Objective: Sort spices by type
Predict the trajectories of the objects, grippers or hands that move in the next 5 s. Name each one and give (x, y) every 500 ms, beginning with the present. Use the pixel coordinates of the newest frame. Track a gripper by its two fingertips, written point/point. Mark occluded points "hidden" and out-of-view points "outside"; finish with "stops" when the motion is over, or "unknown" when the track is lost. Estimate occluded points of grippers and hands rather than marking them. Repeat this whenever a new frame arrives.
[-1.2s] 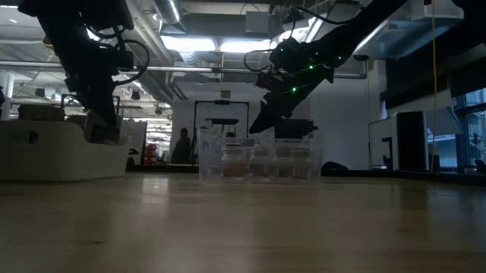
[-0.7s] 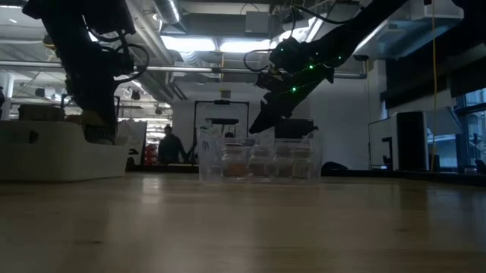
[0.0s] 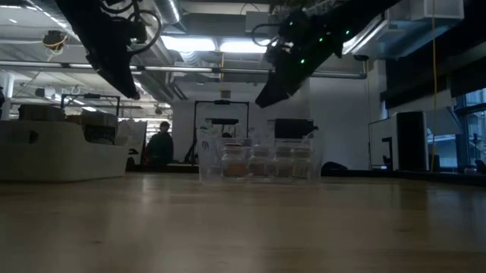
robot's left gripper: (131, 97)/(136, 97) (141, 88)/(141, 88) (150, 50)/(150, 50) (137, 38)/(137, 38) (129, 46)/(129, 46) (112, 49)/(112, 48) (113, 48)/(113, 47) (118, 67)/(118, 67) (122, 63)/(121, 63) stops
robot's right gripper: (256, 101)/(262, 106) (283, 92)/(284, 95) (320, 74)/(320, 75) (348, 62)/(348, 62) (359, 68)/(359, 69) (370, 73)/(370, 74) (376, 83)/(375, 84) (377, 89)/(377, 90) (374, 96)/(374, 97) stops

